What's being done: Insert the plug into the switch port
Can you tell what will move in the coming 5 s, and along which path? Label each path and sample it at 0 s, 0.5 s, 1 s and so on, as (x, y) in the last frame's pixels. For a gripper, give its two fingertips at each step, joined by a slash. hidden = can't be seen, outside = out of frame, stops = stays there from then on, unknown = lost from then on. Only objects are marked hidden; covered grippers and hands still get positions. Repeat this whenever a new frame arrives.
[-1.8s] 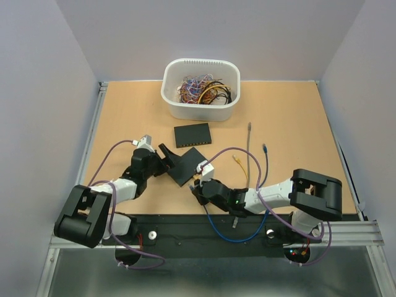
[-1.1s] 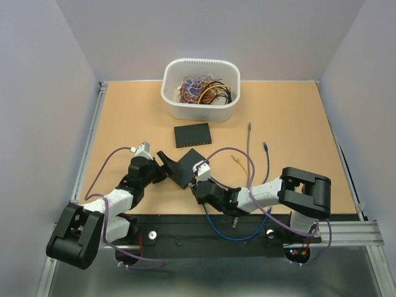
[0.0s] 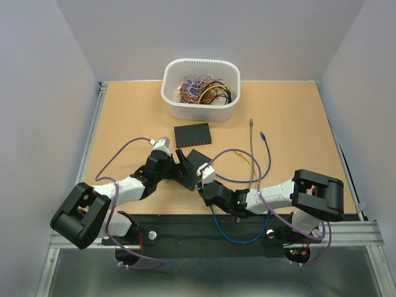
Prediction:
dark blue ethernet cable: (252, 167) (251, 167) (251, 167) (252, 167) (252, 167) (252, 168) (253, 170) (253, 165) (251, 160) stops
robot's left gripper: (177, 169)/(193, 165) (179, 168)/(194, 166) (180, 168)/(195, 166) (180, 168)/(195, 166) (182, 167)/(196, 165) (183, 168)/(197, 166) (185, 168)/(200, 166) (183, 174)/(195, 171) (183, 175)/(189, 172) (186, 172)/(191, 170) (187, 173)/(191, 171)

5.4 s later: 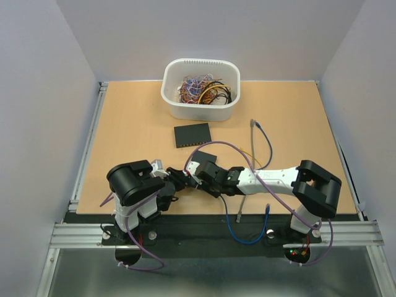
black network switch: (200, 171) (203, 171) (209, 177) (213, 180) (213, 180) (213, 180) (210, 178) (202, 172) (179, 169) (156, 161) (141, 150)
bright blue ethernet cable: (240, 226) (240, 227) (247, 228) (248, 228) (248, 228) (248, 228) (245, 228) (237, 226) (209, 222) (179, 218) (159, 211)
dark blue ethernet cable: (253, 157) (254, 158) (260, 160) (263, 162) (264, 163) (264, 163) (262, 163) (256, 165) (237, 172) (213, 173) (197, 169)
yellow ethernet cable: (244, 174) (244, 174) (251, 176) (254, 178) (254, 179) (254, 179) (252, 179) (245, 178) (224, 183) (196, 181) (180, 176)
grey ethernet cable: (251, 171) (251, 171) (252, 171) (252, 171) (252, 171) (252, 171) (252, 171) (252, 171) (249, 173) (232, 173) (216, 172)
robot's left gripper: (187, 173)/(191, 171) (188, 173)/(199, 167) (195, 178)/(207, 174) (192, 185)/(204, 181) (180, 185)/(195, 181) (176, 184)/(191, 180) (174, 183)/(190, 180) (174, 183)/(189, 179) (172, 178)/(187, 174) (156, 166)/(171, 159) (153, 165)/(169, 157)
robot's right gripper: (207, 191)/(207, 190) (207, 192)/(208, 191) (195, 188)/(202, 177) (211, 170)/(222, 162) (222, 178)/(231, 173) (222, 181)/(225, 180) (225, 187)/(233, 184) (214, 184)/(220, 181) (185, 176)/(187, 174) (157, 168)/(159, 167) (134, 155)/(140, 150)

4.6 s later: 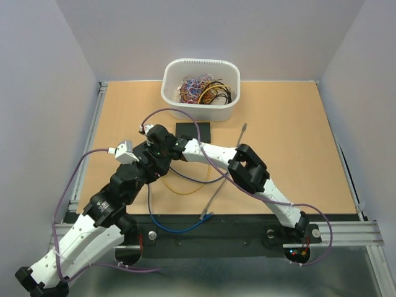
black network switch: (150, 158) (137, 147) (137, 144) stops
black network switch with gold ports: (193, 133) (193, 133) (193, 133) (193, 133) (193, 133) (193, 133) (186, 138) (176, 146) (176, 147) (176, 147) (177, 152)
bright blue ethernet cable: (171, 217) (155, 209) stops
dark blue ethernet cable: (207, 173) (193, 168) stops
yellow ethernet cable: (188, 180) (177, 174) stops
grey ethernet cable: (226, 173) (212, 171) stops
robot's left gripper: (154, 165)/(170, 158) (153, 164)/(169, 157) (151, 160)/(168, 152) (161, 146)/(178, 139) (163, 134)/(179, 126) (173, 136)/(189, 130) (178, 154)/(193, 148) (171, 162)/(186, 158) (167, 139)/(184, 133) (163, 137)/(179, 130) (166, 142)/(182, 135)
robot's right gripper: (149, 164)/(152, 162) (131, 152)/(138, 147) (145, 158)/(153, 150) (179, 143)/(190, 137) (202, 134)/(214, 132) (199, 136)/(211, 134) (195, 137)/(205, 135) (183, 146)/(193, 142) (198, 139)/(213, 136) (208, 178)/(220, 175) (203, 186)/(214, 185)

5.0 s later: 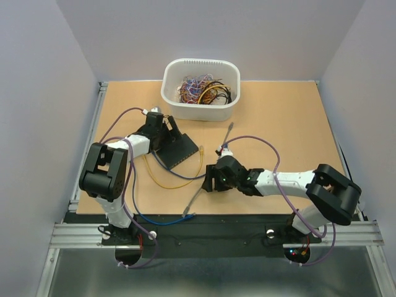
grey ethernet cable: (212, 171) (211, 170) (211, 171) (210, 175) (206, 178) (206, 172) (203, 179) (197, 182) (192, 182) (183, 195) (179, 209)
robot's left gripper: (166, 142)/(182, 135) (168, 141)/(183, 133) (165, 133)/(180, 126) (166, 131)/(181, 126) (171, 143)/(184, 140) (168, 151)/(180, 145) (168, 148)/(179, 140) (162, 144)/(173, 134) (160, 138)/(160, 138) (162, 140)/(163, 139) (164, 147)/(165, 147)
robot's right gripper: (203, 186)/(214, 185) (203, 184)/(207, 184) (207, 184)/(207, 184) (210, 183)/(210, 183) (209, 188)/(209, 188) (210, 183)/(210, 183) (206, 189)/(206, 189) (203, 198)/(203, 198) (205, 200)/(205, 200) (187, 190)/(201, 177) (155, 171)/(169, 160)

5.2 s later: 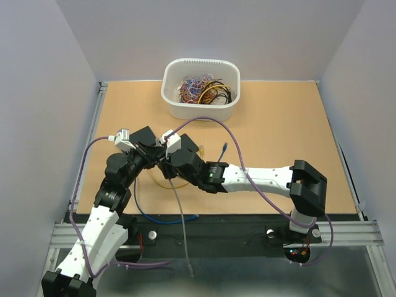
grey ethernet cable: (180, 212) (189, 216) (198, 220) (207, 225) (207, 222) (200, 220) (195, 217) (194, 215) (194, 217) stops
robot's left gripper: (163, 147)/(164, 147) (157, 150)/(169, 147) (158, 148)/(167, 146) (160, 149)/(168, 149) (161, 149)/(168, 149) (155, 147)/(162, 146) (147, 146)/(156, 143) (148, 147)/(158, 144) (150, 149)/(159, 145) (152, 148)/(154, 147) (152, 148)/(154, 147)
robot's right gripper: (158, 163)/(164, 159) (172, 169)/(172, 169) (173, 177)/(173, 177) (173, 187)/(173, 187) (174, 196)/(174, 196) (168, 172)/(168, 172) (174, 169)/(174, 169) (169, 166)/(169, 166) (162, 168)/(162, 168) (166, 167)/(166, 167) (162, 172)/(178, 160)

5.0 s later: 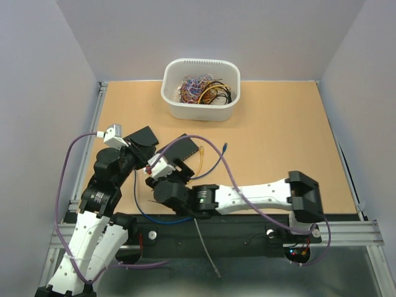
grey ethernet cable: (194, 218) (197, 218) (200, 219) (201, 221) (202, 221) (202, 221) (203, 220) (202, 220) (200, 221) (213, 230) (223, 227)
robot's left gripper: (152, 148)/(154, 147) (160, 146)/(162, 146) (168, 148)/(169, 149) (171, 151)/(171, 153) (171, 152)/(172, 154) (172, 152)/(172, 154) (171, 152)/(172, 153) (172, 152)/(173, 153) (172, 152)/(172, 153) (167, 147)/(175, 153) (160, 143)/(172, 139)
robot's right gripper: (162, 172)/(178, 160) (196, 145)/(203, 139) (181, 167)/(180, 163) (174, 168)/(173, 164) (172, 167)/(171, 165) (170, 168)/(169, 166) (169, 167)/(168, 165) (168, 167)/(168, 166) (168, 168)/(167, 167) (181, 174)/(181, 174) (198, 165)/(199, 165)

